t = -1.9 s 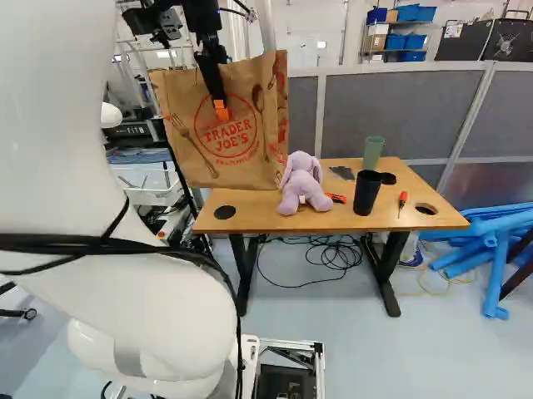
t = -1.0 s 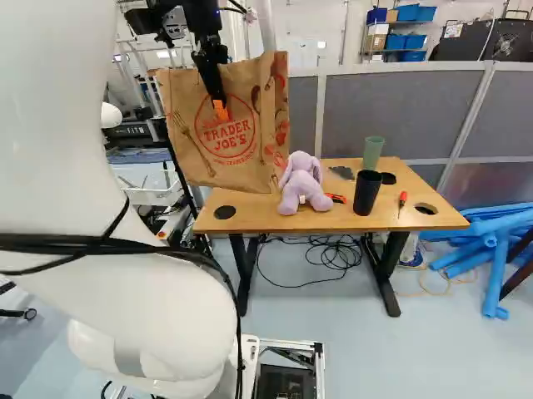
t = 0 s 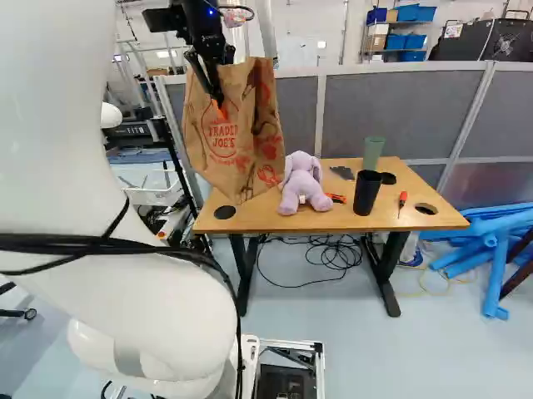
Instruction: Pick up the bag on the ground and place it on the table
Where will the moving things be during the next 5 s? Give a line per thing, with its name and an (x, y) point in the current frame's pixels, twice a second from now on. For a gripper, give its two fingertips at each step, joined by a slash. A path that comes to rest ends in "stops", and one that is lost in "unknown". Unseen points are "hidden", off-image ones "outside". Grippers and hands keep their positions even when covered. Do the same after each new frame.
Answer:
brown paper bag: (234, 131) (230, 133) (226, 136) (223, 138) (222, 136) (222, 136) (224, 141) (226, 147) (227, 152) (228, 161) (230, 170)
black gripper with orange fingertips: (224, 119)/(227, 117) (224, 118)/(228, 117) (224, 117)/(228, 117) (224, 116)/(228, 116) (225, 114)/(229, 114) (226, 116)/(230, 116) (227, 122)/(231, 122) (227, 129)/(231, 129) (228, 136)/(233, 136) (230, 146)/(234, 146) (230, 154)/(235, 154)

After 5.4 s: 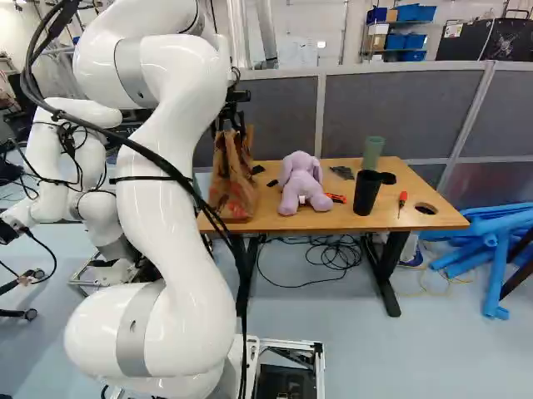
brown paper bag: (232, 177) (235, 180) (233, 179) (233, 178) (233, 178) (233, 178) (233, 178) (236, 173) (241, 165) (245, 159) (249, 155)
black gripper with orange fingertips: (230, 160)/(237, 159) (214, 151)/(252, 147) (211, 144)/(249, 140) (209, 134)/(247, 131) (207, 124)/(245, 122) (205, 116)/(244, 114) stops

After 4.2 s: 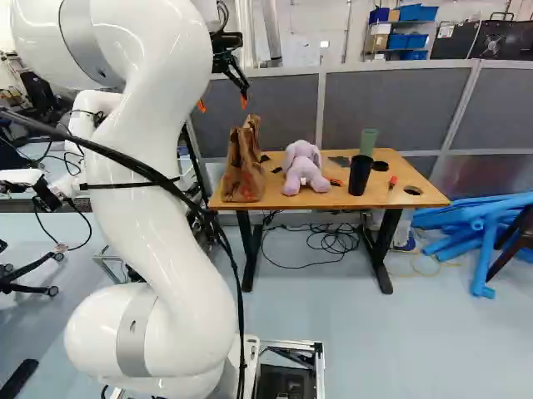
brown paper bag: (243, 162) (247, 158) (250, 153) stops
black gripper with orange fingertips: (204, 112)/(244, 109) (204, 113)/(244, 110) (205, 113)/(244, 110) (205, 114)/(245, 112) (208, 117)/(246, 115) (212, 123)/(250, 120) (216, 131)/(255, 126) (221, 140)/(260, 135) (228, 156)/(265, 149) (234, 174)/(268, 166) (236, 185)/(269, 176)

